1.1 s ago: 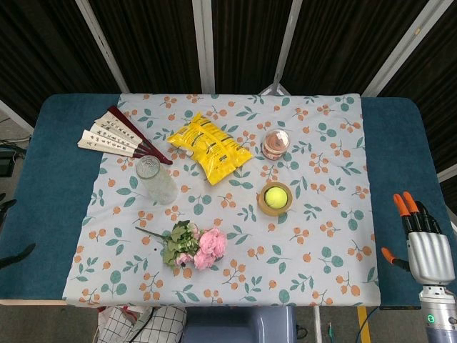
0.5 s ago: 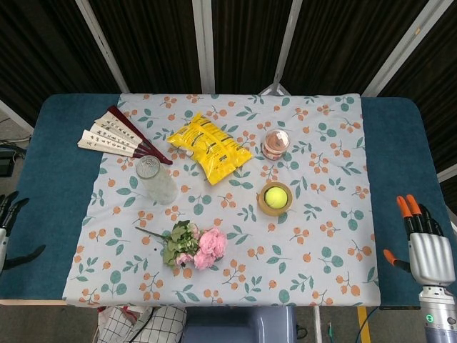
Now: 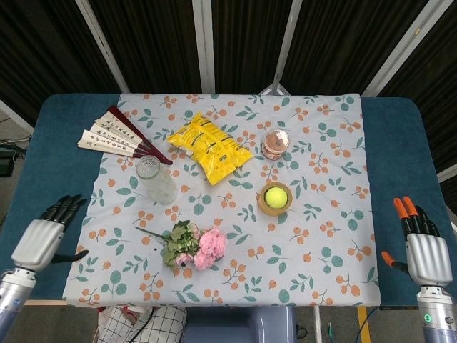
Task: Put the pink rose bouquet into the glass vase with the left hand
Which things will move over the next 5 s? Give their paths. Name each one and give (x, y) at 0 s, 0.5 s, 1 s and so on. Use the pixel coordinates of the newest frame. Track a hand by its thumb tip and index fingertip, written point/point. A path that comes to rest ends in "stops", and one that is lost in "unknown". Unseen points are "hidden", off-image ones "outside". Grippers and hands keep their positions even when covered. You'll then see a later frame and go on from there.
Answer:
pink rose bouquet: (192, 245) (192, 245) (192, 245) (192, 245) (191, 244) (191, 233) (197, 208) (179, 164) (162, 139) (166, 136) (169, 134)
left robot hand: (88, 252)/(86, 200) (142, 259)/(157, 210) (172, 259)/(189, 213) (185, 268)/(203, 226) (190, 260)/(203, 230) (190, 247)/(202, 218) (185, 229)/(194, 187) (162, 190)/(160, 144) (150, 163)/(137, 130) (156, 158)/(142, 127) (160, 156)/(145, 126)
right robot hand: (383, 252)/(396, 199) (387, 252)/(402, 198) (389, 252)/(406, 198) (390, 251)/(407, 198) (393, 251)/(413, 197) (394, 250)/(414, 197) (391, 251)/(409, 198) (388, 252)/(406, 199) (389, 251)/(407, 198) stops

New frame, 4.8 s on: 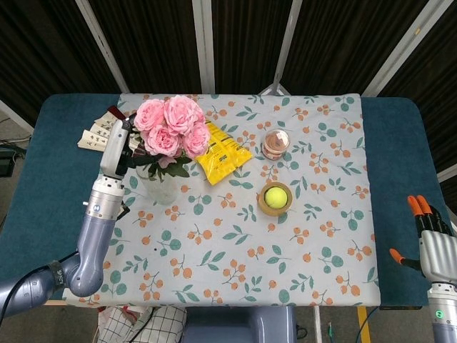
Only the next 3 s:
pink rose bouquet: (169, 135) (169, 133) (175, 146) (163, 149) (155, 150) stops
left robot hand: (160, 157)/(146, 126) (160, 155)/(145, 125) (166, 167)/(153, 135) (154, 169)/(140, 136) (146, 175)/(131, 136) (129, 187)/(117, 140) (106, 197)/(100, 148)

